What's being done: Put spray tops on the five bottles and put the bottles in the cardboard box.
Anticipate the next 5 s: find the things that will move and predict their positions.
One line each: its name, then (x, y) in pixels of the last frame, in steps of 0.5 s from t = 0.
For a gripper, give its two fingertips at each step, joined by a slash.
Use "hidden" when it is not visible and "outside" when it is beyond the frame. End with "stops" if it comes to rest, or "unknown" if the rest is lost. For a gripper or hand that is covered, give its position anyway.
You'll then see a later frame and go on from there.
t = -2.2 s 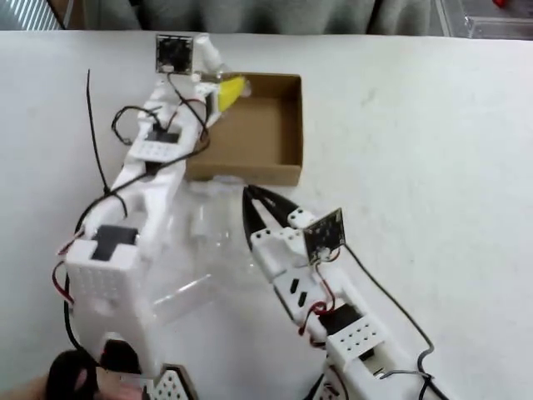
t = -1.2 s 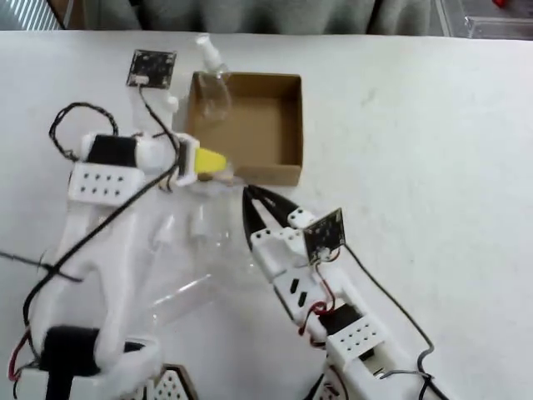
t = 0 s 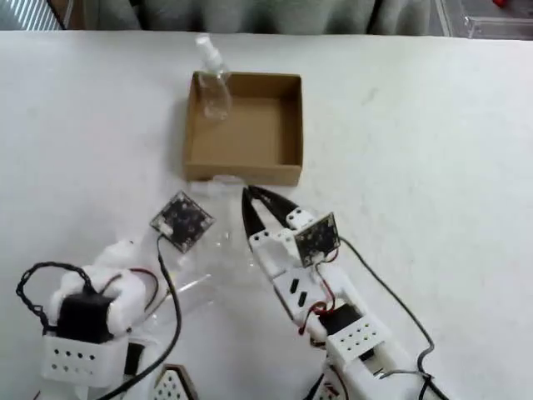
clear plastic bottle: (173, 303) (173, 303) (173, 303) (173, 303) (173, 303) (173, 303) (167, 290) (155, 258) (160, 240) stops
white spray top: (199, 227) (199, 227) (199, 227) (199, 227) (199, 227) (199, 227) (199, 226) (199, 223) (203, 214) hidden (199, 214)
white spray top: hidden (163, 234) (163, 234) (163, 234) (163, 234) (163, 234) (162, 232) (158, 218) (157, 202) stops
white spray top: (133, 248) (133, 248) (133, 248) (133, 248) (133, 248) (133, 248) (131, 246) (121, 237) (117, 229) stops
left gripper: (137, 271)/(164, 292) (108, 233)/(140, 248) (43, 193)/(80, 192) outside outside outside outside outside (11, 173)/(47, 169) (50, 185)/(90, 188) outside
right gripper: (244, 188)/(250, 185) (245, 195)/(250, 192) (236, 205)/(241, 202) (199, 252)/(204, 248) (185, 289)/(190, 284) (172, 325)/(176, 319) (157, 333)/(160, 326) (130, 284)/(133, 278) (148, 251)/(152, 245) (194, 229)/(198, 223) (179, 265)/(193, 241)

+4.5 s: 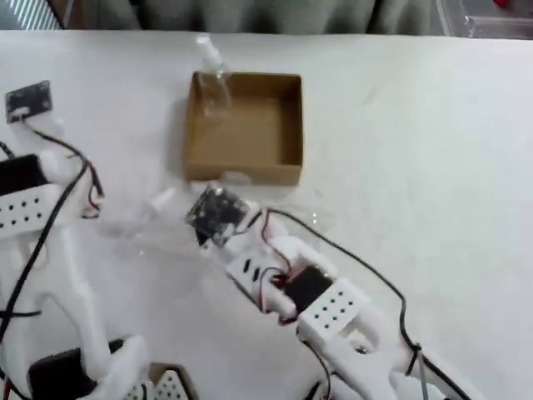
clear plastic bottle: (162, 242) (162, 242) (162, 241) (159, 239) (161, 232) (166, 226) (172, 224) stops
white spray top: hidden (199, 214) (196, 213) (196, 212) hidden hidden (206, 205) stops
left gripper: (50, 185)/(90, 188) outside outside outside outside (12, 217)/(50, 218) (48, 208)/(86, 211) (70, 192)/(108, 193) (108, 188)/(147, 197) (133, 188)/(182, 199) (129, 188)/(182, 189)
right gripper: (194, 229)/(198, 223) (179, 265)/(193, 241) (174, 273)/(189, 230) (170, 271)/(184, 231) (170, 262)/(189, 229) (172, 253)/(198, 226) (188, 244)/(214, 219) (231, 208)/(258, 188) (261, 192)/(287, 173) stops

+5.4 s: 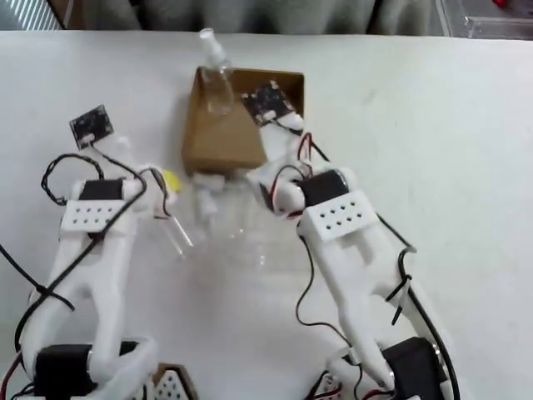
clear plastic bottle: (175, 223) (175, 223) (175, 223) (175, 223) (169, 227) (152, 221) (121, 218) (110, 217) stops
left gripper: (128, 186)/(181, 187) (123, 185)/(172, 181) (130, 196)/(178, 191) (137, 207)/(183, 201) (140, 207)/(171, 205) (129, 192)/(169, 196) (93, 188)/(137, 188) (83, 189)/(125, 189) stops
right gripper: (261, 192)/(288, 173) (261, 192)/(288, 173) (261, 192)/(288, 173) (261, 192)/(288, 173) (261, 192)/(288, 173) (258, 194)/(285, 175) (208, 233)/(235, 209) (198, 224)/(224, 202) (192, 216)/(218, 195) (194, 214)/(219, 195) (196, 212)/(221, 194)

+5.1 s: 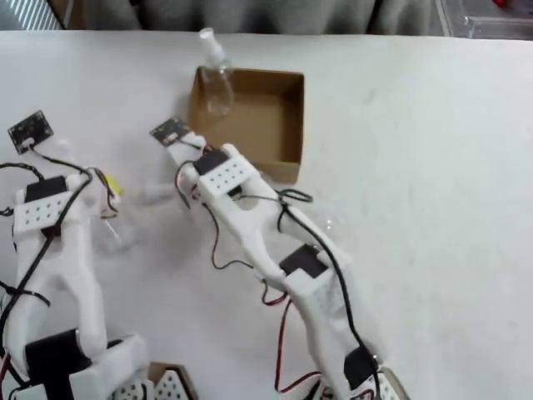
clear plastic bottle: (108, 217) (108, 217) (111, 215) (116, 210) (131, 192) (148, 180) (154, 186) (161, 191) (165, 193) stops
white spray top: hidden hidden hidden hidden hidden (232, 150) (238, 96) (244, 42) (202, 57) (187, 71) (185, 74)
left gripper: (81, 191)/(123, 190) (81, 191)/(123, 191) (85, 189)/(127, 189) (92, 185)/(134, 186) (109, 174)/(154, 176) (128, 177)/(171, 171) (137, 180)/(180, 179) (147, 182)/(189, 187) (147, 189)/(188, 195) stops
right gripper: (197, 212)/(221, 194) (201, 212)/(218, 199) (201, 212)/(219, 199) (205, 210)/(223, 197) (218, 194)/(239, 181) (217, 157)/(244, 147) (217, 98)/(251, 94) (217, 38)/(257, 41) (177, 55)/(219, 48) (162, 70)/(202, 61) (161, 73)/(199, 65)

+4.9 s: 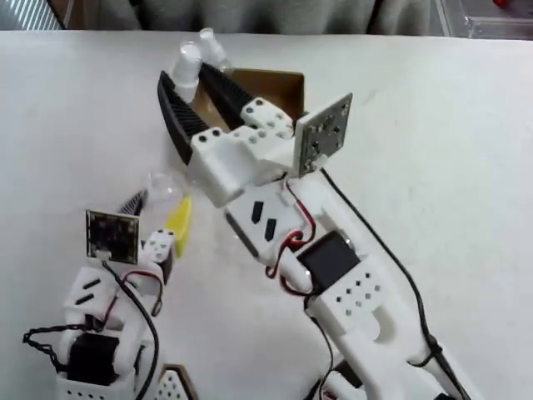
clear plastic bottle: (165, 193) (165, 193) (165, 193) (165, 193) (165, 193) (165, 193) (164, 193) (163, 192) (147, 189) (144, 169) (168, 151)
white spray top: (187, 72) (177, 81) (172, 113) (166, 145) (163, 157) (161, 157) (158, 157) (156, 160) (132, 155) (124, 126) (150, 102)
left gripper: (147, 189)/(189, 196) (147, 189)/(189, 195) (147, 189)/(189, 195) (147, 189)/(189, 196) (147, 189)/(189, 195) (146, 189)/(188, 195) (146, 189)/(188, 196) (144, 189)/(186, 195) (127, 184)/(171, 186) (119, 158)/(163, 161) (142, 137)/(187, 141)
right gripper: (162, 72)/(201, 63) (156, 80)/(192, 71) (154, 100)/(189, 87) (153, 120)/(187, 103) (184, 125)/(204, 115) (206, 131)/(213, 130) (182, 154)/(189, 151) (182, 176)/(189, 173) (202, 207)/(209, 202) (202, 226)/(209, 222) (174, 246)/(179, 241)

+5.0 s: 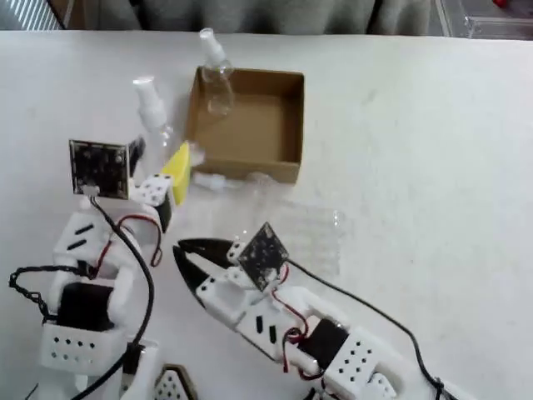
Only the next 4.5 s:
clear plastic bottle: (168, 151) (182, 172) (185, 182) (186, 181) (187, 162) (191, 121) (208, 92) (216, 89) stops
white spray top: (150, 102) (170, 126) (171, 145) (163, 158) (158, 149) (161, 105) (182, 68) (196, 62) stops
left gripper: (142, 137)/(187, 141) (158, 158)/(203, 165) (161, 170)/(208, 178) (155, 173)/(205, 181) (148, 157)/(200, 161) (152, 115)/(201, 117) (177, 86)/(218, 90) (189, 82)/(226, 85) stops
right gripper: (174, 246)/(179, 241) (176, 241)/(181, 236) (179, 237)/(184, 232) (187, 231)/(193, 226) (197, 225)/(203, 221) (212, 216)/(217, 212) (233, 199)/(238, 197) stops

